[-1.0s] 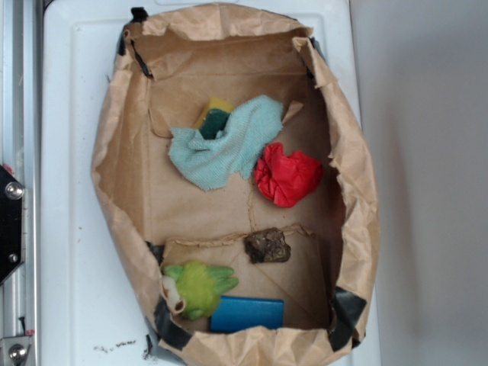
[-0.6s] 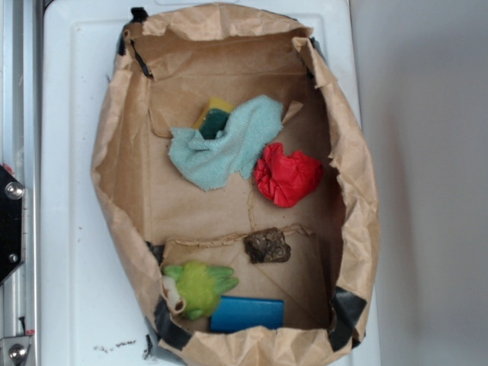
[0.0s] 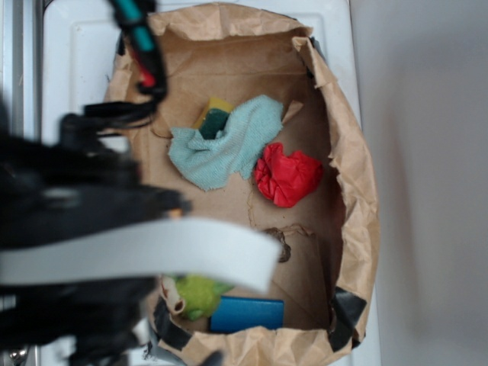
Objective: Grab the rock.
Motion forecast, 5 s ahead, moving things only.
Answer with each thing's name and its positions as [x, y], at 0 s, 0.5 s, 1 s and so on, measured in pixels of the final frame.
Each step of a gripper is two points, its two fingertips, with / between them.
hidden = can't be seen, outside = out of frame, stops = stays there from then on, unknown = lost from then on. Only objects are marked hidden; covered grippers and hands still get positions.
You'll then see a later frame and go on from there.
robot's right gripper: [136, 186]/[140, 296] [226, 157]/[244, 248] [237, 166]/[267, 243] [237, 166]/[268, 243] [252, 184]/[285, 251] [252, 209]/[284, 272] [249, 229]/[277, 296] [254, 239]/[280, 305] [267, 248]/[289, 310] [274, 247]/[290, 296] [274, 213]/[281, 268]

